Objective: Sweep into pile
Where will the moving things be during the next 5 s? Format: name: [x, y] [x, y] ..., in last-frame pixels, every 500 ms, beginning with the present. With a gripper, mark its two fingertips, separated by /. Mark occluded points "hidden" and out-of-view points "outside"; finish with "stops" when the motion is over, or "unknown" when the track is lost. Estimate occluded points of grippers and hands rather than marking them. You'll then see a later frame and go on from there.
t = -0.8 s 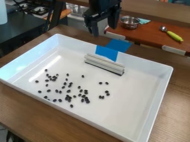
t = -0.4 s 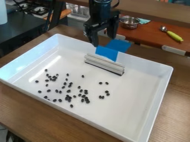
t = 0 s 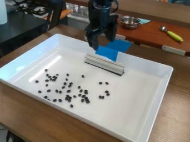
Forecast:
silver metal squeegee bar: [105, 65] [105, 65] [105, 65] [104, 66] [102, 67] [99, 70] [87, 78] [76, 86] [71, 77] [67, 64] [63, 51]
black beans: [70, 90] [70, 90] [70, 90] [70, 90] [70, 90] [70, 90] [69, 91] [68, 93] [65, 93] [63, 94] [61, 95]
black robot gripper: [96, 50]/[112, 42] [93, 57]/[108, 49] [90, 63]/[104, 56] [91, 66]/[102, 59] [93, 66]/[101, 60] [92, 67]/[98, 63] [79, 75]/[85, 70] [66, 83]/[72, 78] [60, 75]/[66, 70] [57, 63]/[62, 58] [54, 51]/[58, 46]

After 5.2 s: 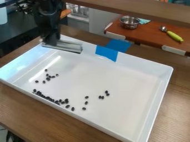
silver metal squeegee bar: [62, 46] [57, 61] [55, 68] [52, 74] [47, 85] [54, 86] [90, 74] [113, 82] [121, 88] [106, 92] [91, 94]
black beans: [60, 95] [60, 95] [60, 95] [59, 96] [58, 98] [57, 99] [57, 99] [57, 99] [57, 99] [56, 99] [55, 99]
black robot gripper: [53, 46]/[56, 41] [48, 61]/[52, 56] [46, 68]/[50, 62] [42, 75]/[47, 69] [35, 85]/[41, 79] [41, 85]/[48, 78] [78, 73]/[84, 66] [101, 78]/[108, 72] [109, 82]/[117, 77] [94, 86]/[103, 81] [79, 89]/[89, 83]

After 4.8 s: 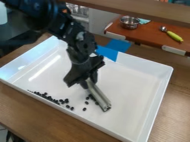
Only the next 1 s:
silver metal squeegee bar: [97, 94] [82, 94] [68, 95]
black beans: [56, 100] [53, 99] [49, 99]
black robot gripper: [85, 89]/[94, 83] [71, 89]/[80, 84] [56, 90]/[66, 85]

